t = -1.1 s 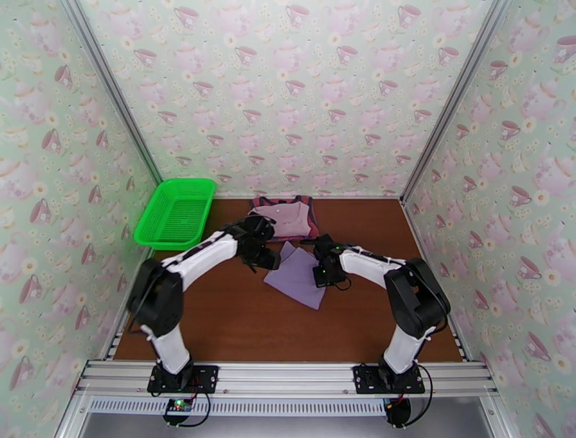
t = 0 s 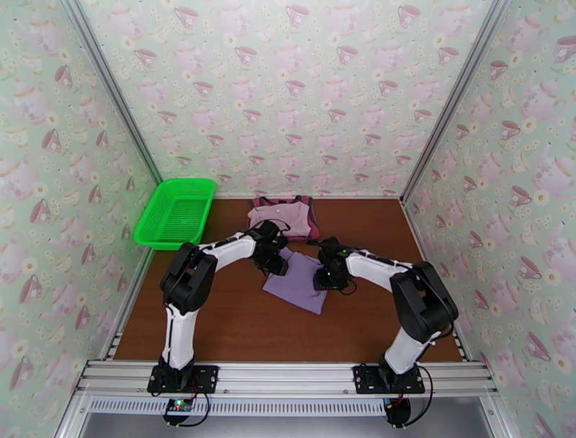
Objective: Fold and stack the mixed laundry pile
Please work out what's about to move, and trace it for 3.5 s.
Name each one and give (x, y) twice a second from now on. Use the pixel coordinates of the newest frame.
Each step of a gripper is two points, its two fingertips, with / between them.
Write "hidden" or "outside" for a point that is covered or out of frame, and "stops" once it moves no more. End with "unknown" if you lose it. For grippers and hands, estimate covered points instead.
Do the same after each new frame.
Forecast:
folded purple garment: (299, 280) (297, 259) (295, 237) (289, 225) (281, 218) stops
left gripper: (267, 276)/(271, 273) (265, 265)/(268, 262) (262, 253)/(265, 250) (261, 241)/(264, 239) (260, 229)/(263, 226) (249, 224)/(265, 203) (184, 234)/(221, 227) (180, 257)/(216, 253)
right gripper: (327, 289)/(323, 286) (325, 267)/(322, 264) (324, 243)/(320, 241) (317, 231)/(314, 228) (308, 222)/(305, 220) (315, 223)/(300, 199) (349, 237)/(385, 239) (354, 256)/(389, 260)

